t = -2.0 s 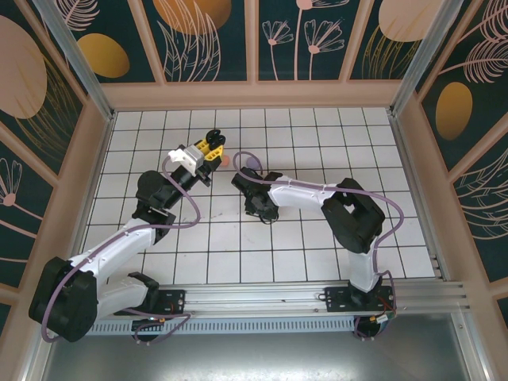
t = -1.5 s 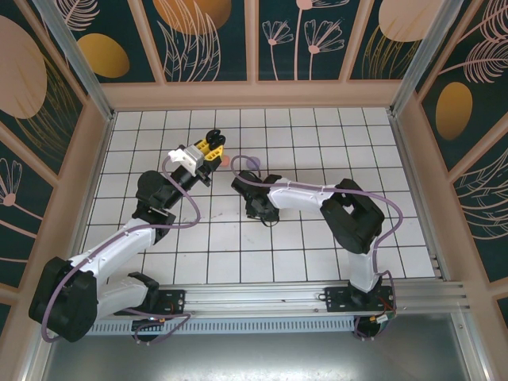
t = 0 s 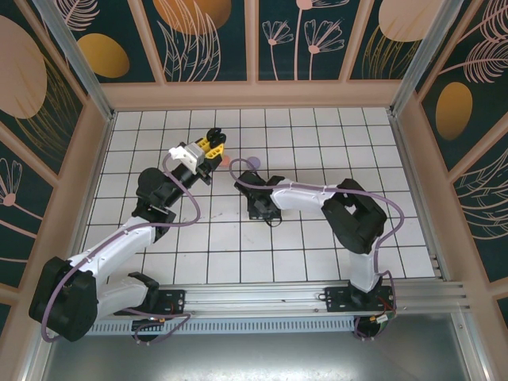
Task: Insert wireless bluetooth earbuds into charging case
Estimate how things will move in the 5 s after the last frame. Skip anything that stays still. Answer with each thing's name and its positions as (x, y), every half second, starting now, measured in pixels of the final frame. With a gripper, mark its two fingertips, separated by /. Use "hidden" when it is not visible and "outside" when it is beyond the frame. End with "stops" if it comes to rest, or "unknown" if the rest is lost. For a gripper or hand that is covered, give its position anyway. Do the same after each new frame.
robot's left gripper: (217, 139)/(222, 143) (218, 138)/(223, 142) (220, 137)/(224, 142) (225, 136)/(229, 141) stops
robot's right gripper: (260, 212)/(263, 212) (264, 186)/(267, 186) (260, 105)/(264, 106) (245, 94)/(249, 94) (235, 118)/(238, 118) (233, 114)/(236, 114) (231, 116)/(234, 116) (227, 119)/(230, 119) (226, 122)/(229, 122) (227, 125)/(230, 125) (228, 126)/(231, 126)

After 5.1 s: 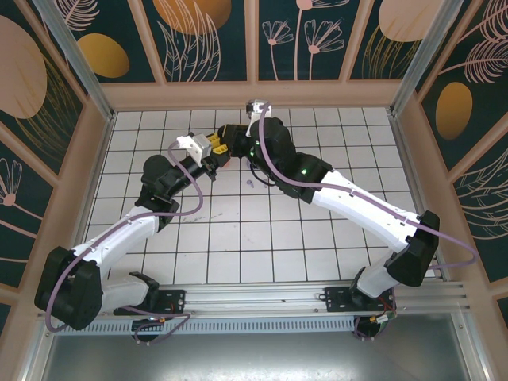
black earbud charging case: (225, 134) (227, 135) (228, 136) (227, 136) (227, 135) (227, 135) (231, 137) (235, 140) stops
robot's left gripper: (228, 136)/(232, 141) (230, 138)/(234, 142) (230, 138)/(234, 142) (230, 138)/(234, 142) (229, 136)/(233, 140) (230, 137)/(234, 141) (234, 141)/(238, 146) (238, 143)/(242, 148) stops
robot's right gripper: (228, 126)/(231, 126) (229, 126)/(234, 126) (229, 126)/(237, 127) (227, 126)/(240, 127) (222, 125)/(242, 127) (231, 114)/(251, 117) (247, 112)/(266, 114) (236, 137)/(248, 136) (232, 134)/(243, 133) stops

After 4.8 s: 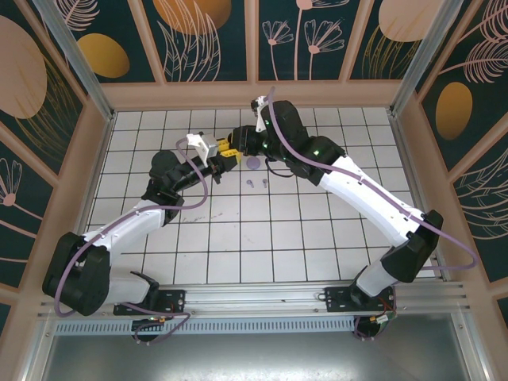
black earbud charging case: (236, 141) (236, 142) (239, 147) (241, 152) stops
robot's left gripper: (239, 143)/(242, 148) (239, 144)/(242, 148) (241, 151)/(244, 155) (243, 154)/(246, 159) (244, 158)/(247, 162) (245, 155)/(248, 160) stops
robot's right gripper: (235, 133)/(242, 132) (237, 133)/(241, 133) (239, 139)/(245, 139) (240, 143)/(247, 143) (242, 147)/(245, 147) (254, 141)/(256, 141) (250, 140)/(251, 140) (248, 139)/(249, 140) (250, 143)/(251, 143) (253, 144)/(253, 145) (253, 143)/(255, 145)

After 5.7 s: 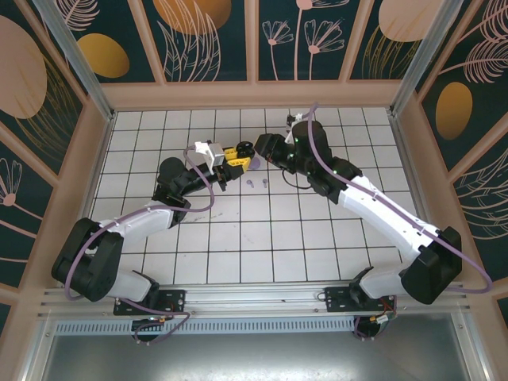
robot's right gripper: (256, 141)/(262, 144) (259, 139)/(270, 143) (256, 146)/(265, 150) (250, 154)/(258, 156) (249, 155)/(254, 156) (249, 155)/(253, 156) (249, 154)/(254, 156) (249, 155)/(254, 157) (250, 155)/(252, 155) (252, 153)/(252, 153) (261, 145)/(261, 145)

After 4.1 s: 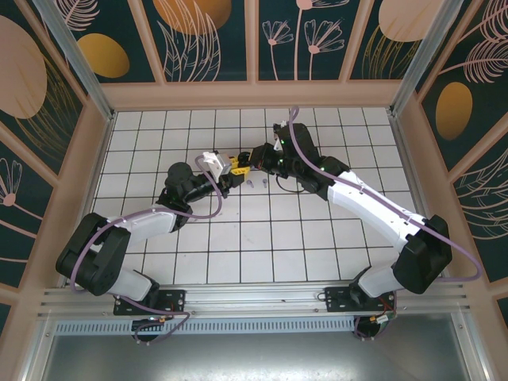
black earbud charging case: (245, 160) (246, 157) (244, 154) (239, 150) (234, 147) (231, 146) stops
robot's left gripper: (246, 162)/(249, 167) (247, 160)/(250, 165) (248, 155)/(251, 160) (236, 150)/(240, 154) (233, 148)/(237, 152) (232, 148)/(236, 152) stops
robot's right gripper: (251, 155)/(252, 155) (254, 152)/(254, 152) (262, 144)/(262, 144) (275, 176)/(275, 176) (279, 213)/(279, 213) (268, 218)/(275, 216) (264, 202)/(278, 203) (270, 217)/(281, 221) (267, 217)/(276, 221) (268, 217)/(274, 220) (267, 218)/(270, 219)

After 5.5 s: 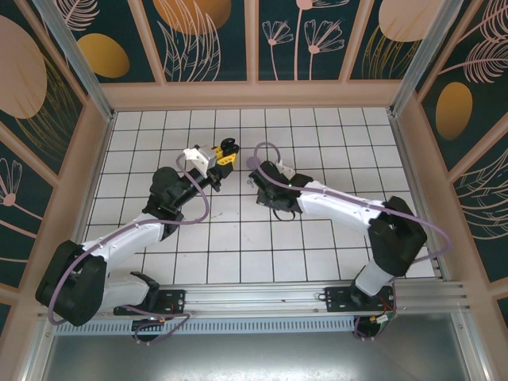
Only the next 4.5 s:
black earbud charging case: (229, 148) (238, 154) (252, 150) (256, 154) (255, 153) (254, 153) (254, 152) (253, 151) stops
black earbud: hidden hidden hidden hidden (258, 148) (257, 149) (255, 150) (253, 150) (251, 153) (248, 155)
robot's left gripper: (230, 149)/(235, 153) (239, 158)/(242, 162) (253, 153)/(256, 159) (257, 156)/(258, 162) (257, 156)/(258, 162) (256, 155)/(258, 161) (256, 155)/(258, 161) (256, 155)/(257, 160) (254, 152)/(256, 158) (255, 149)/(257, 155)
robot's right gripper: (267, 194)/(270, 195) (264, 125)/(267, 125) (257, 126)/(260, 125) (264, 130)/(267, 129) (263, 141)/(265, 140) (262, 143)/(264, 142) (261, 145)/(263, 144) (258, 146)/(260, 146) (253, 151)/(256, 148) (254, 152)/(274, 141)

